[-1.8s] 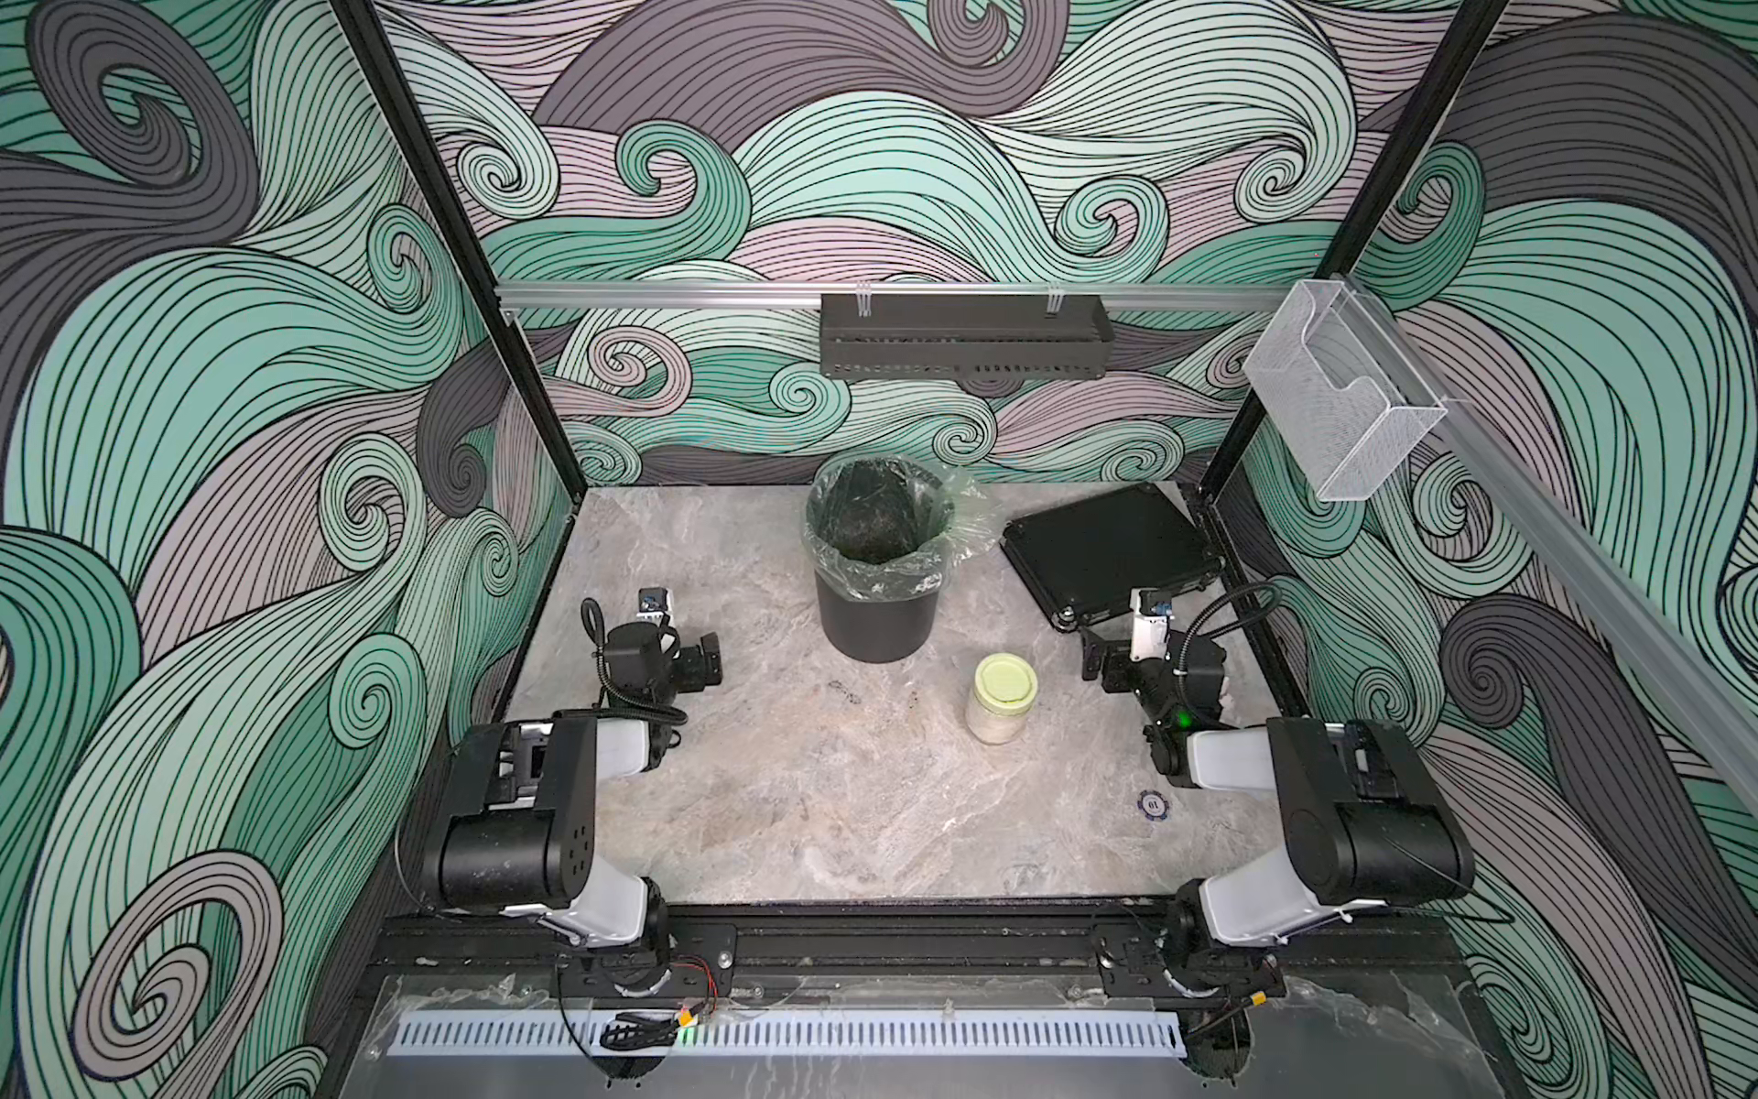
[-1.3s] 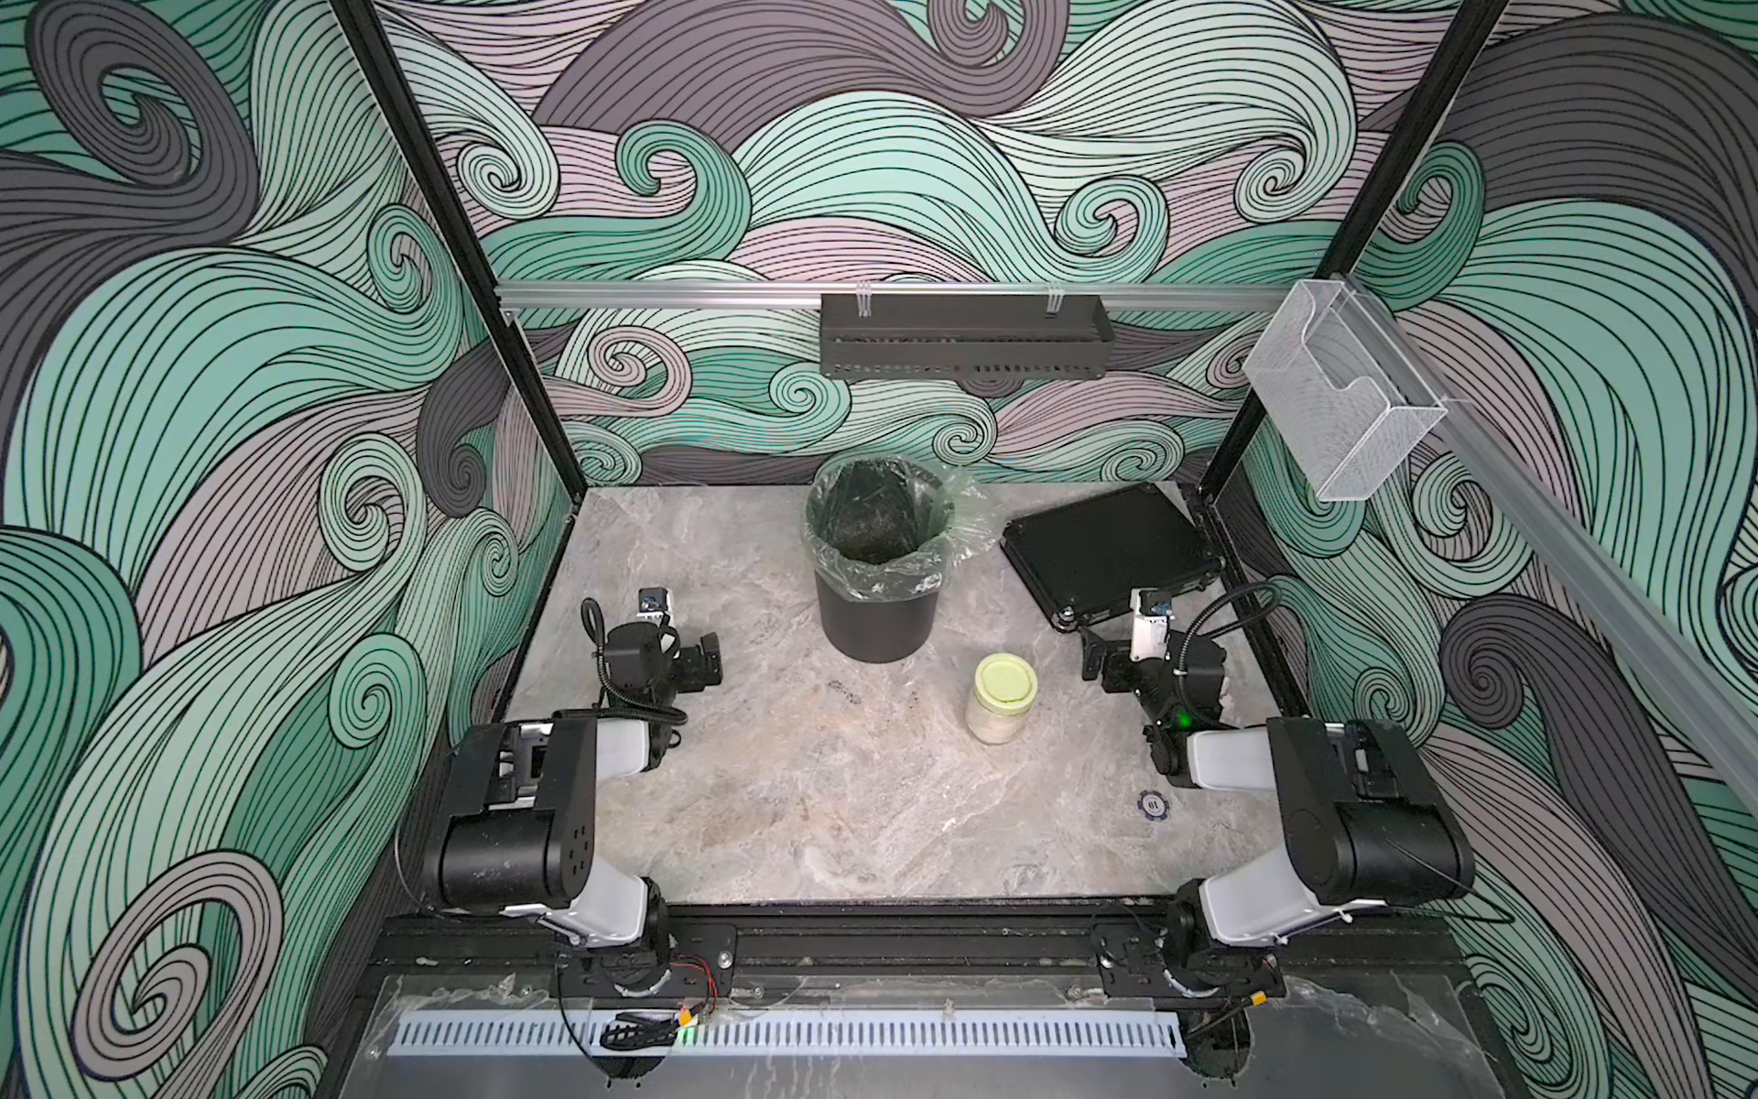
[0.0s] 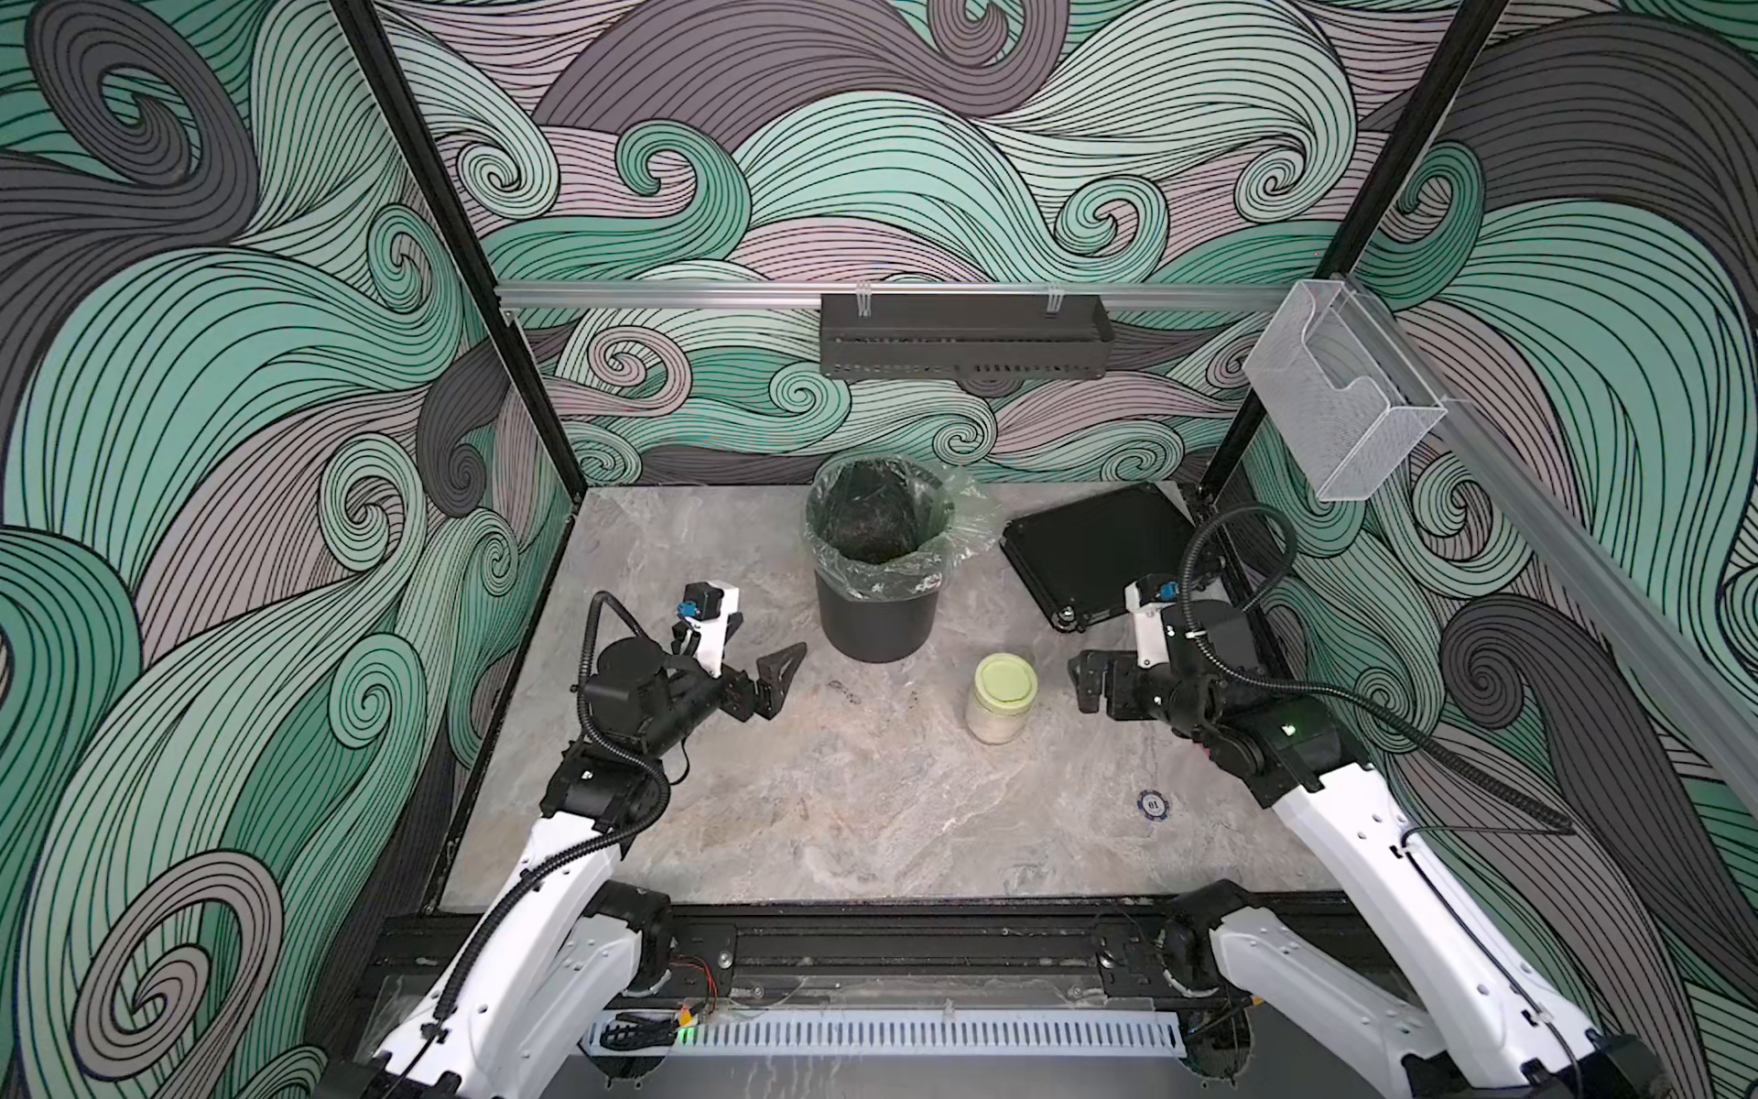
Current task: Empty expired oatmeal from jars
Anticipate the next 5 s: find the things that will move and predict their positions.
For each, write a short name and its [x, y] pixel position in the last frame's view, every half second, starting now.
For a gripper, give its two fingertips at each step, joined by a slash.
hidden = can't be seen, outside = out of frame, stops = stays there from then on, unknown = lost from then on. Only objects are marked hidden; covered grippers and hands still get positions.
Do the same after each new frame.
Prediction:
clear jar of oatmeal: [1000, 703] [1000, 703] [1000, 703] [1000, 706] [1000, 712] [986, 709] [964, 701] [942, 694] [927, 688] stops
light green jar lid: [1005, 681] [1005, 681] [1005, 681] [1007, 683] [1011, 687] [1005, 687] [985, 681] [965, 674] [952, 669] stops
robot's left gripper: [744, 619]/[804, 648] [819, 670]/[865, 720] [841, 676]/[884, 728] [840, 674]/[885, 724] [850, 672]/[891, 727] [884, 669]/[916, 728] [912, 675]/[938, 737] [920, 670]/[945, 729] stops
robot's right gripper: [1072, 665]/[1145, 665] [1009, 726]/[1075, 706] [979, 710]/[1044, 691] [977, 701]/[1027, 683] [985, 711]/[1036, 694] [980, 705]/[1028, 696] [958, 687]/[1003, 682] [932, 687]/[975, 685] [928, 683]/[970, 681] [925, 677]/[966, 677] [932, 667]/[980, 661]

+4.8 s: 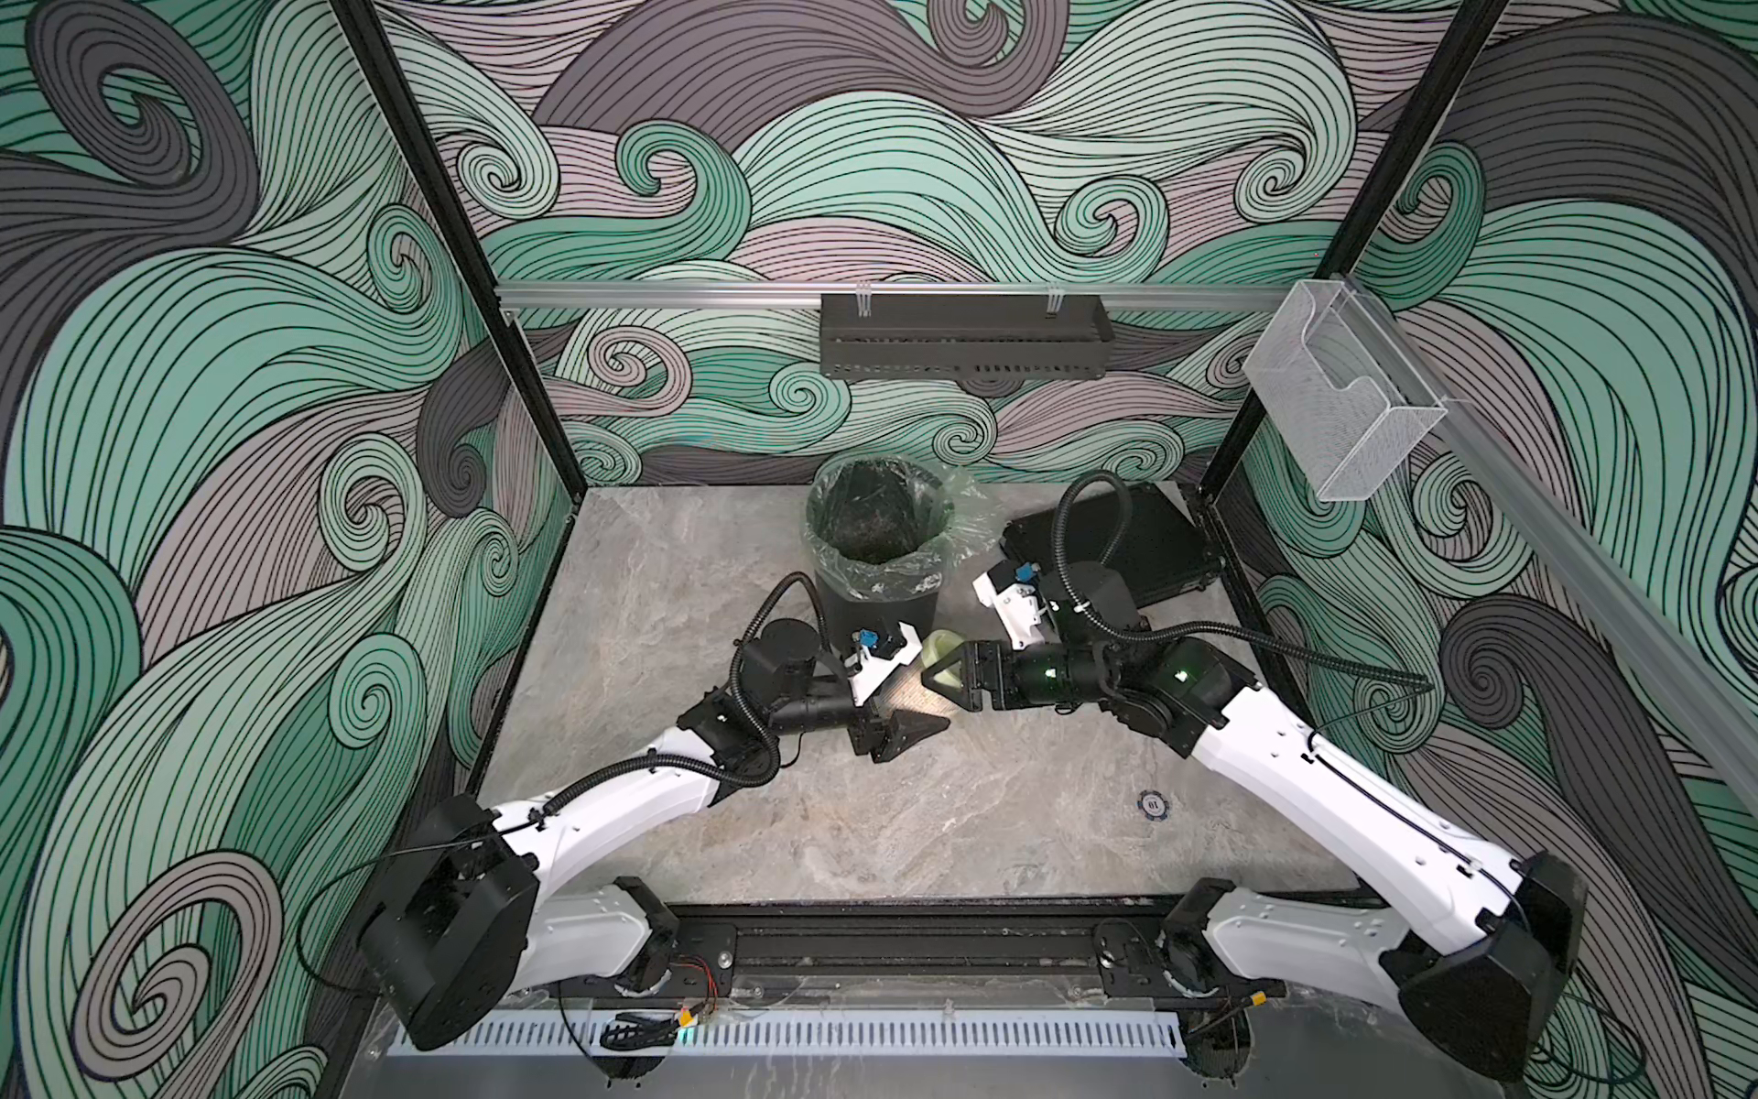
clear jar of oatmeal: [923, 687] [912, 681] [903, 668] [905, 630] [906, 621] [906, 622] [904, 626] [902, 635] [895, 646] [889, 655] [892, 663]
light green jar lid: [948, 665] [937, 665] [930, 656] [935, 627] [937, 621] [933, 622] [932, 625] [932, 629] [925, 629] stops
robot's left gripper: [920, 665]/[945, 722] [902, 665]/[933, 719] [888, 640]/[916, 706] [885, 592]/[909, 650] [882, 586]/[909, 641] [881, 586]/[910, 640] [877, 588]/[906, 644] [877, 598]/[908, 660] [873, 608]/[905, 674] [875, 617]/[904, 684] [882, 631]/[906, 700]
robot's right gripper: [925, 677]/[967, 675] [952, 654]/[1006, 645] [979, 603]/[1042, 614] [972, 587]/[1025, 643] [932, 582]/[974, 649] [915, 588]/[952, 652] [913, 597]/[944, 649] [904, 618]/[947, 646] [897, 636]/[940, 632] [902, 655]/[927, 618] [921, 687]/[922, 622]

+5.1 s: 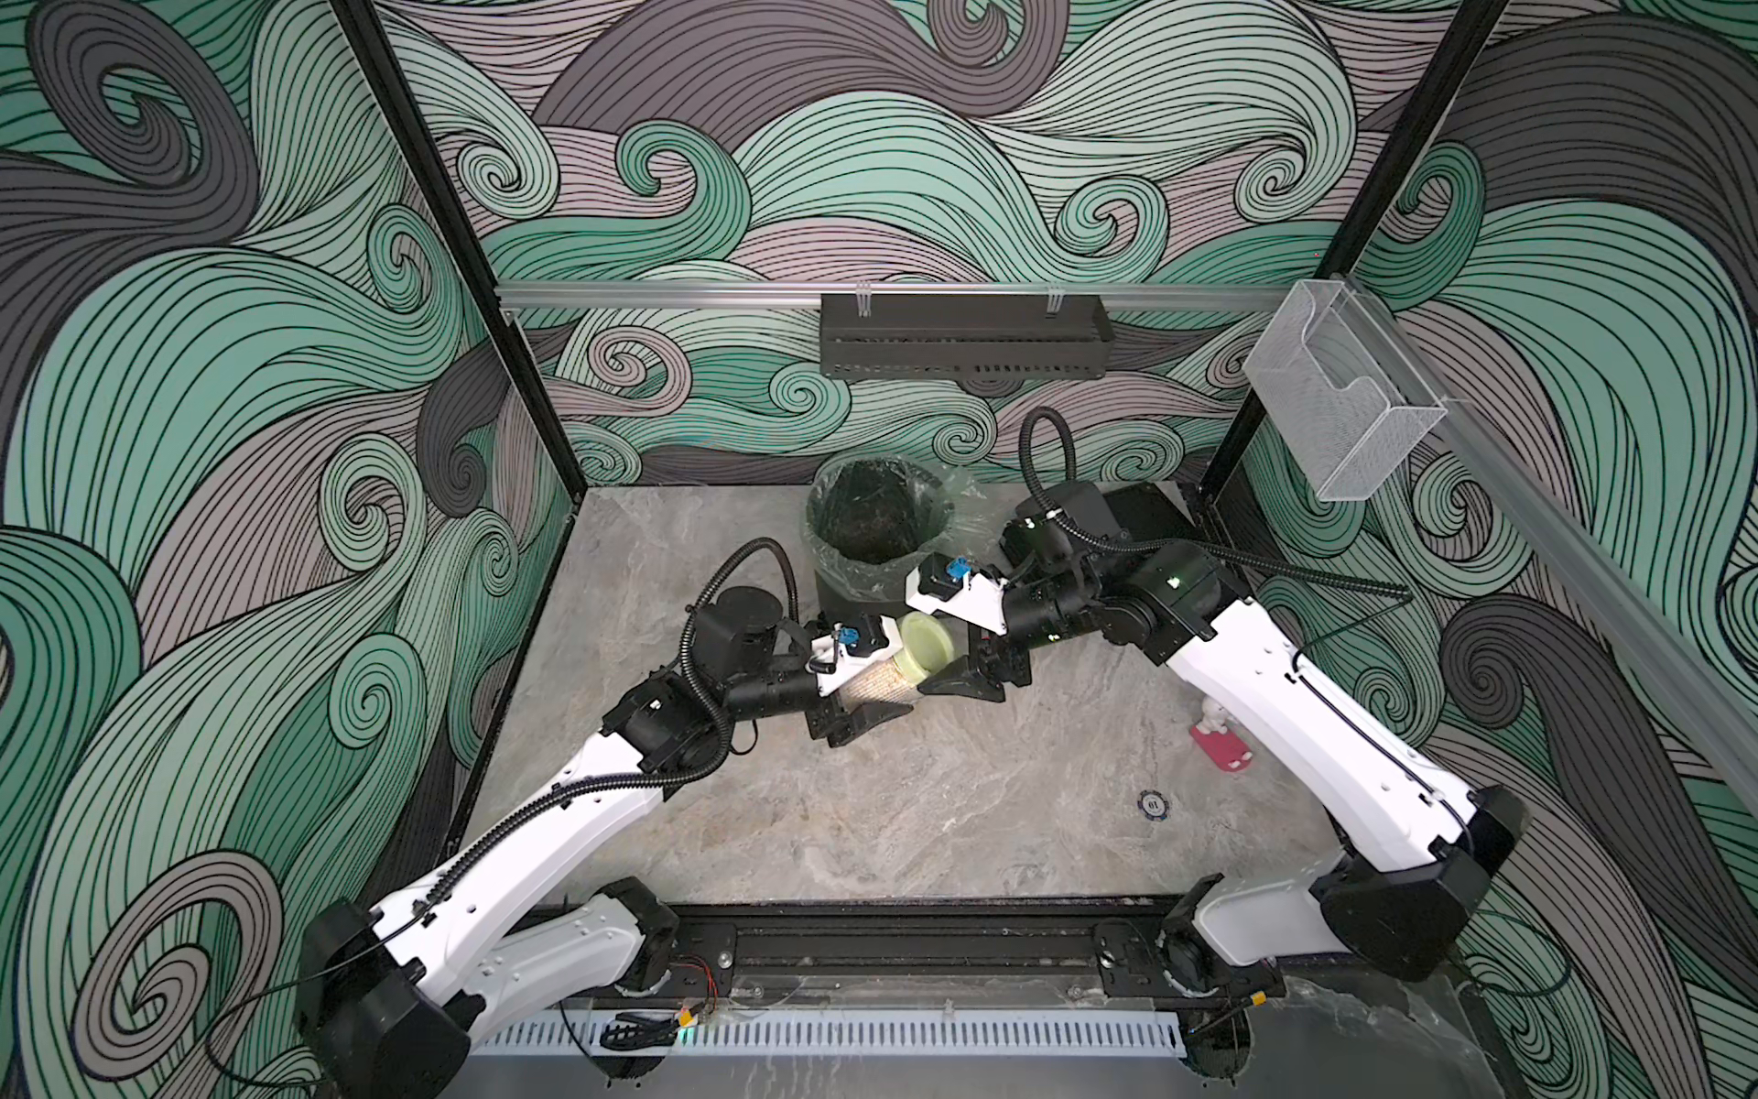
clear jar of oatmeal: [893, 665] [878, 611] [871, 589] [872, 581] [880, 586] [884, 591] [885, 595] [886, 602] [878, 615] [870, 627] [873, 634]
light green jar lid: [926, 646] [903, 592] [898, 575] [900, 580] [908, 584] [915, 589] [915, 592] [916, 599] [910, 601] [900, 608] [906, 618]
robot's left gripper: [882, 631]/[906, 699] [863, 582]/[897, 647] [852, 556]/[885, 620] [849, 549]/[878, 609] [855, 550]/[883, 609] [861, 554]/[890, 613] [861, 556]/[889, 617] [866, 561]/[894, 628] [859, 576]/[887, 644] [857, 589]/[885, 656] [862, 601]/[888, 669]
robot's right gripper: [922, 687]/[922, 622] [974, 720]/[982, 632] [995, 603]/[1065, 605] [965, 565]/[1005, 646] [926, 549]/[950, 637] [905, 548]/[928, 635] [902, 558]/[925, 625] [892, 574]/[934, 613] [879, 603]/[924, 600] [881, 630]/[913, 595] [897, 661]/[905, 598]

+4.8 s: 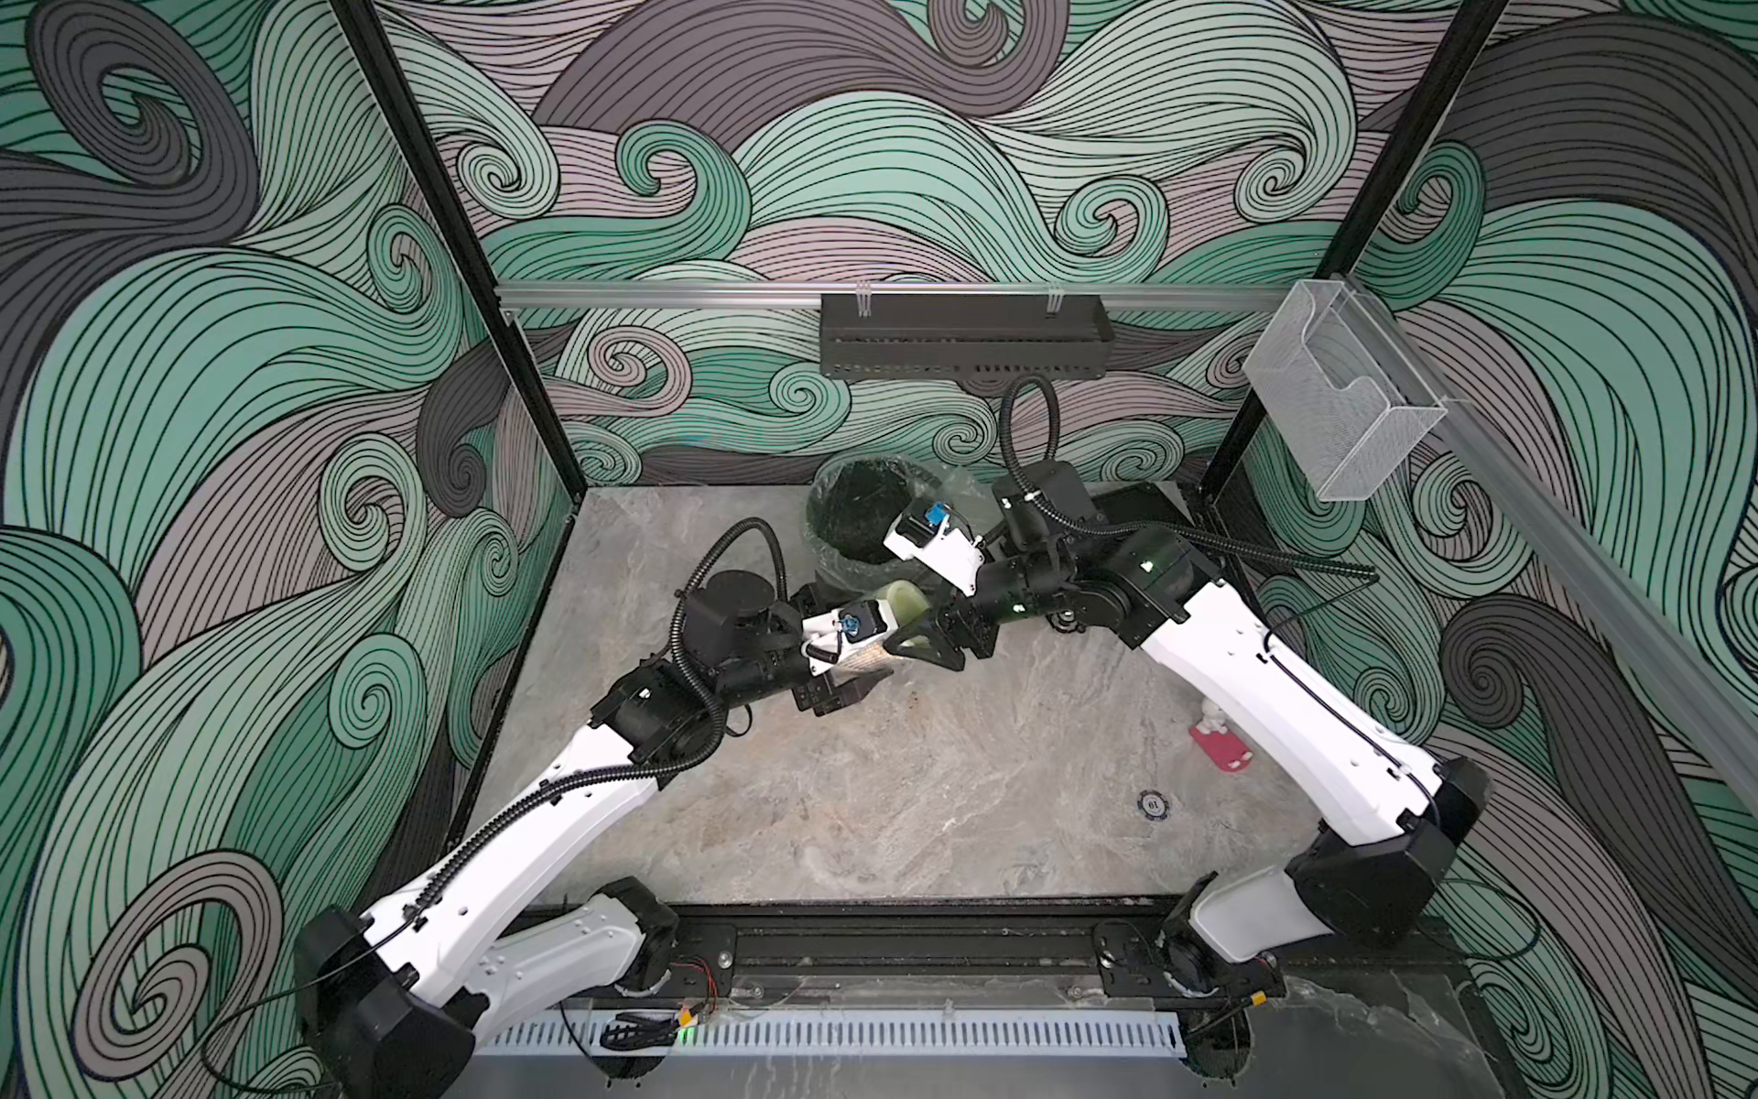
clear jar of oatmeal: [868, 629] [880, 641] [876, 619] [869, 590] [873, 578] [880, 576] [882, 577] [882, 577] [882, 579] [877, 604] [879, 618]
light green jar lid: [901, 613] [915, 626] [905, 604] [896, 575] [900, 572] [908, 576] [911, 577] [910, 579] [916, 578] [911, 590] [912, 600]
robot's left gripper: [858, 595]/[885, 663] [864, 604]/[889, 673] [864, 594]/[891, 663] [850, 551]/[884, 618] [849, 542]/[875, 604] [860, 540]/[886, 601] [861, 541]/[887, 602] [859, 541]/[886, 603] [863, 534]/[893, 602] [864, 567]/[890, 637] [867, 585]/[891, 655]
robot's right gripper: [888, 648]/[908, 596] [905, 669]/[901, 599] [933, 694]/[929, 604] [977, 649]/[1021, 580] [974, 576]/[1027, 648] [941, 532]/[957, 625] [911, 537]/[924, 630] [900, 545]/[915, 615] [889, 563]/[938, 586] [888, 615]/[929, 583] [905, 646]/[913, 580]

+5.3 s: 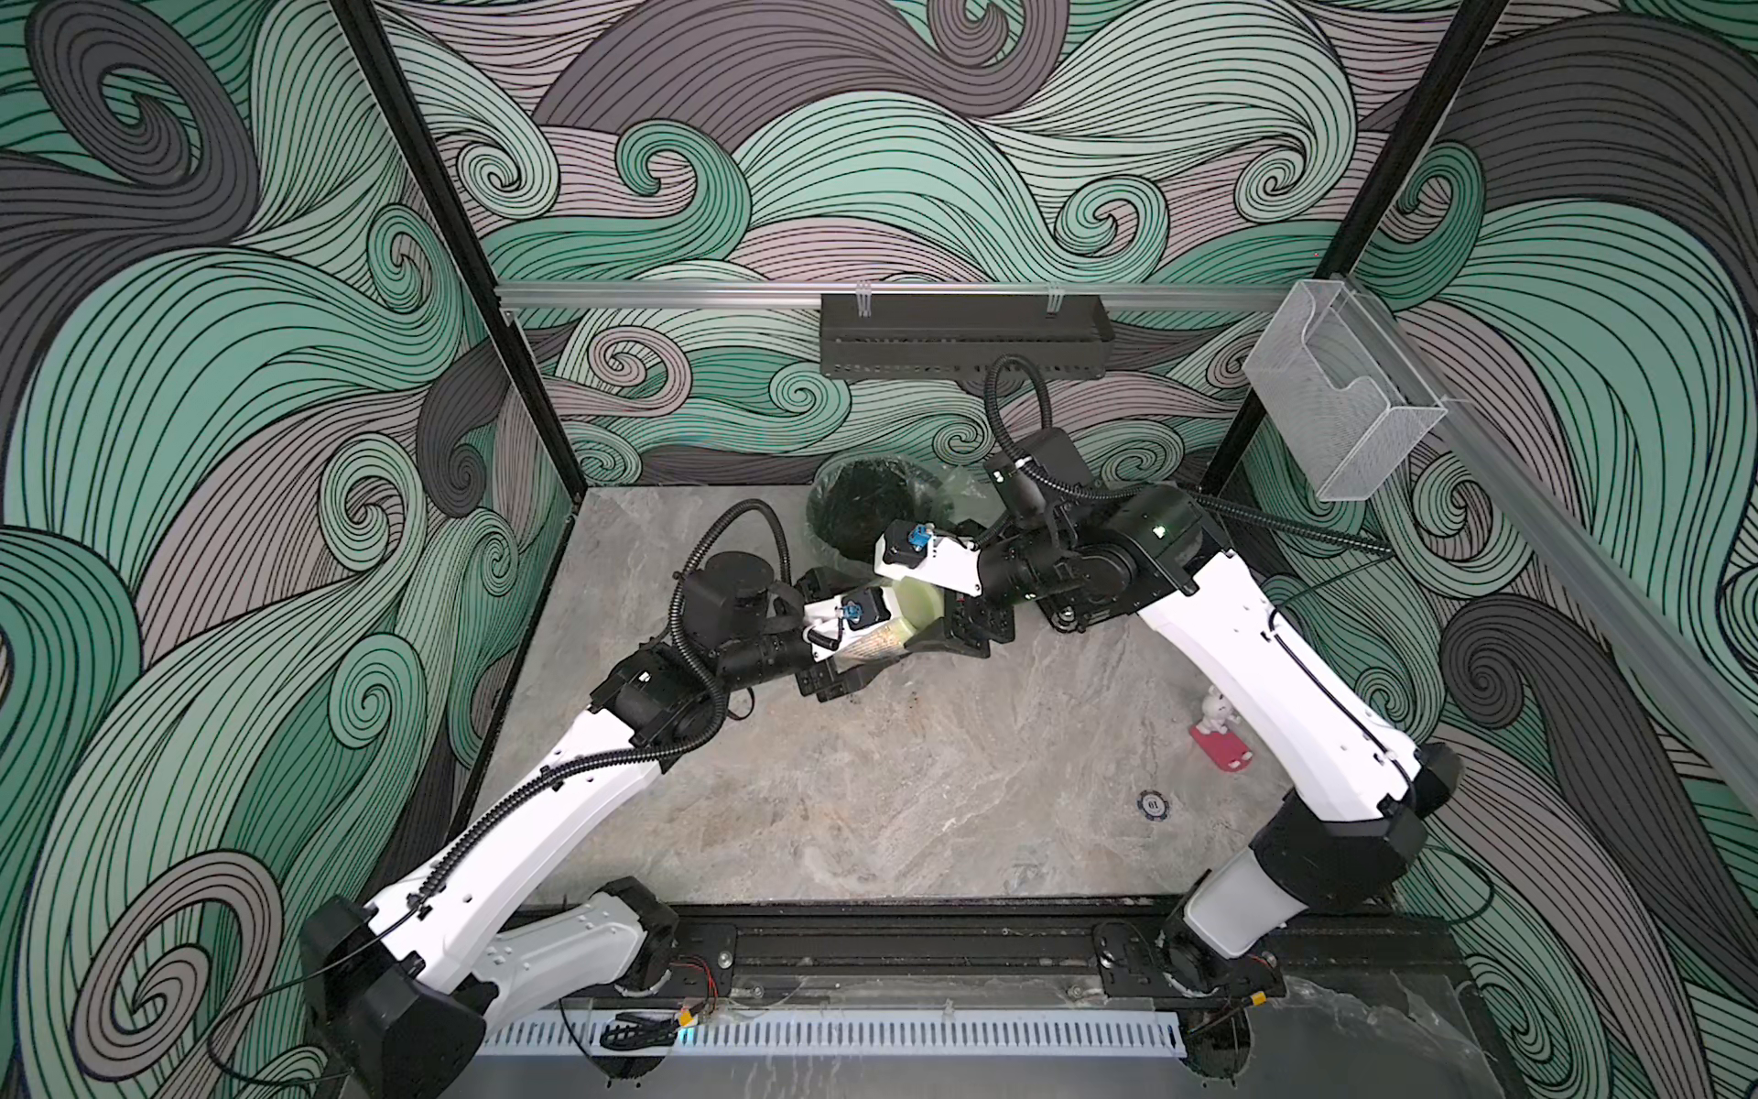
clear jar of oatmeal: [882, 624] [879, 599] [882, 583] [882, 569] [883, 563] [881, 564] [880, 568] [882, 572] [876, 581] [869, 591] [877, 599]
light green jar lid: [915, 604] [909, 582] [909, 571] [909, 564] [911, 563] [909, 564] [910, 568] [912, 571] [906, 574] [899, 576] [913, 580]
robot's left gripper: [867, 583]/[892, 653] [864, 560]/[892, 630] [861, 544]/[892, 614] [854, 532]/[881, 596] [859, 528]/[884, 590] [857, 529]/[883, 591] [855, 528]/[881, 591] [857, 533]/[884, 601] [847, 532]/[877, 601] [850, 553]/[879, 622] [863, 557]/[890, 629]
robot's right gripper: [910, 643]/[911, 576] [936, 658]/[936, 570] [978, 582]/[1031, 517] [984, 542]/[1028, 618] [936, 514]/[943, 608] [917, 513]/[920, 606] [900, 536]/[906, 598] [888, 538]/[920, 596] [861, 554]/[910, 554] [870, 601]/[898, 555] [903, 621]/[900, 551]

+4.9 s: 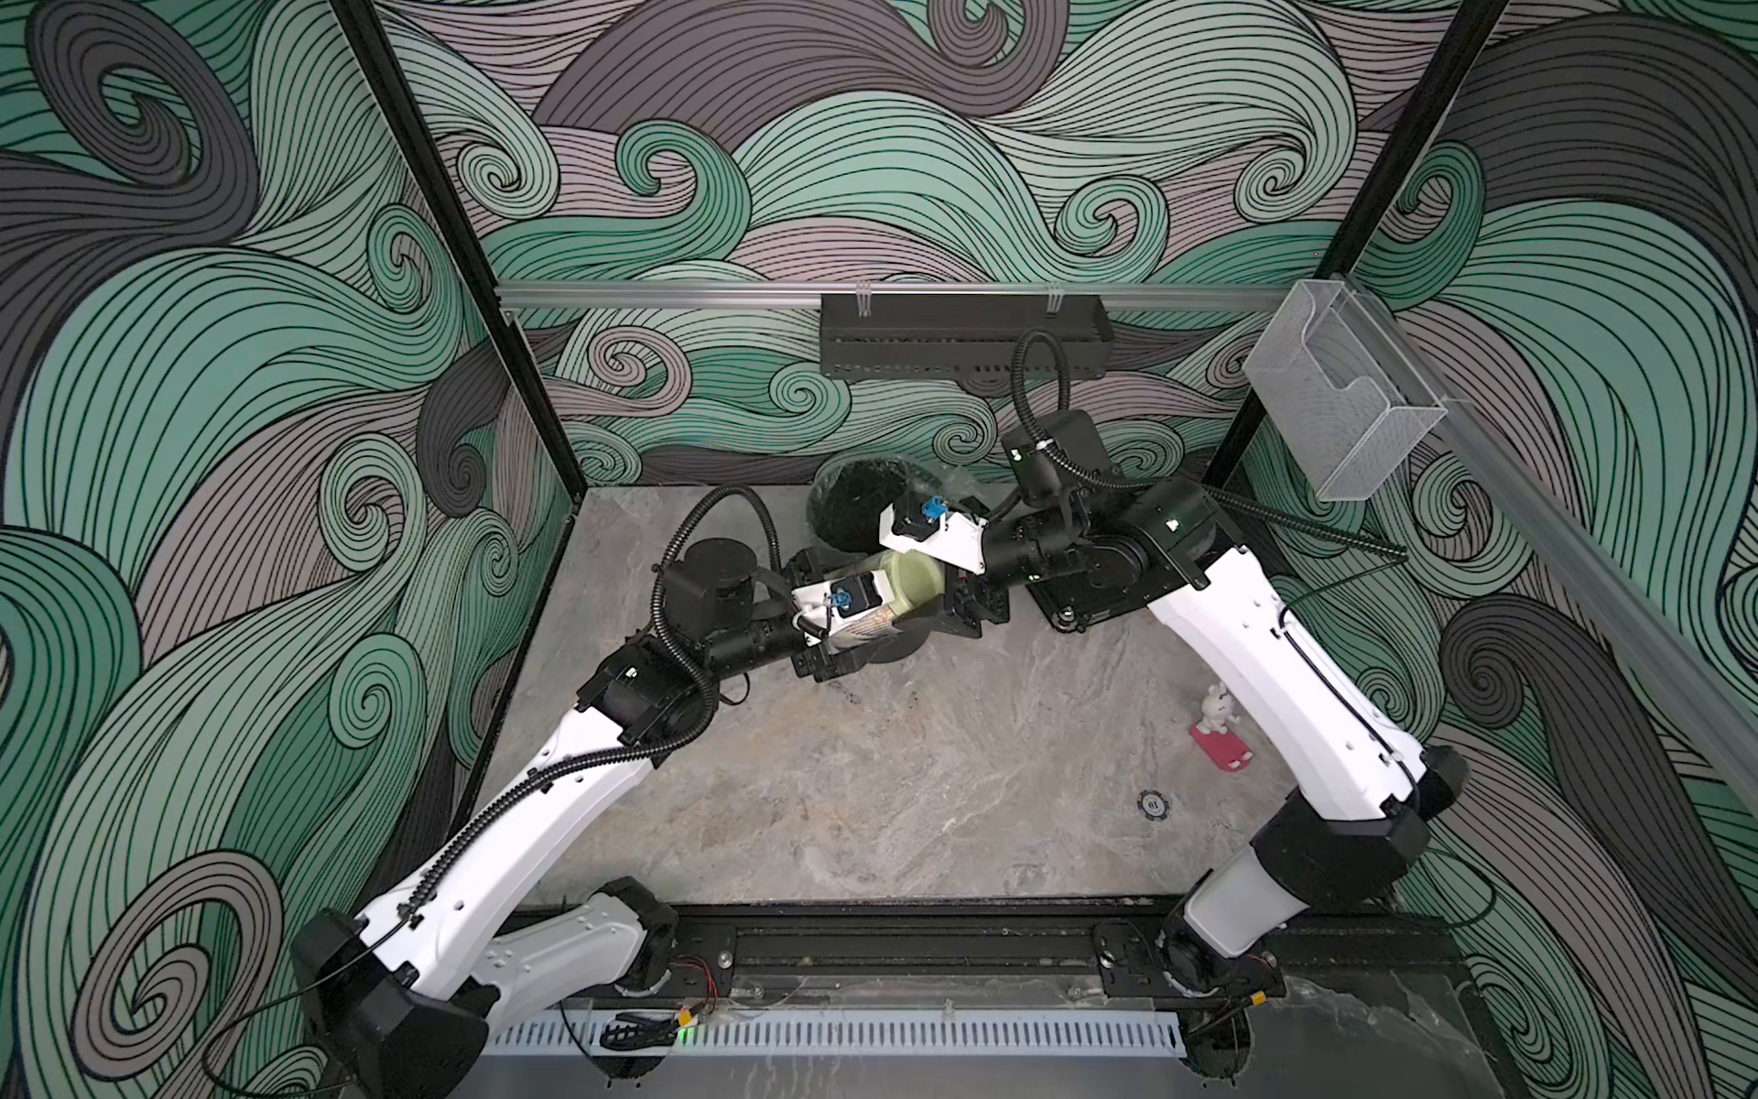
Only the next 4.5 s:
clear jar of oatmeal: [876, 599] [879, 599] [873, 587] [865, 576] [862, 560] [858, 555] [852, 555] [843, 557] [836, 544] [829, 512]
light green jar lid: [912, 580] [918, 582] [914, 571] [943, 564] [1038, 626] [1060, 722] stops
robot's left gripper: [861, 557]/[888, 629] [865, 556]/[891, 628] [860, 553]/[887, 623] [852, 544]/[883, 613] [842, 529]/[878, 595] [836, 521]/[874, 588] [828, 522]/[868, 589] [820, 526]/[860, 592] [811, 529]/[851, 592] [804, 498]/[855, 545]
robot's right gripper: [898, 620]/[900, 551] [911, 623]/[894, 549] [917, 609]/[887, 543] [941, 599]/[917, 528] [1035, 677]/[1023, 606] [1059, 759]/[1054, 704] [1054, 762]/[1058, 712] [1046, 766]/[1052, 708] [1042, 738]/[1061, 676] [1061, 569]/[1138, 538]

